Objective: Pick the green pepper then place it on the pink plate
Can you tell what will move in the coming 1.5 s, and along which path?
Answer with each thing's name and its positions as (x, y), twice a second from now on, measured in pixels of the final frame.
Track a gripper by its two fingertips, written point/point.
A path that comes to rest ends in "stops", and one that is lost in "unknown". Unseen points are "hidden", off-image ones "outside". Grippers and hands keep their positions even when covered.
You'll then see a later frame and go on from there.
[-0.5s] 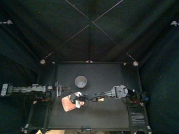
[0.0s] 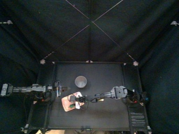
right gripper: (70, 103)/(69, 98) (75, 104)/(74, 98) (82, 102)/(82, 97) (90, 98)/(89, 93)

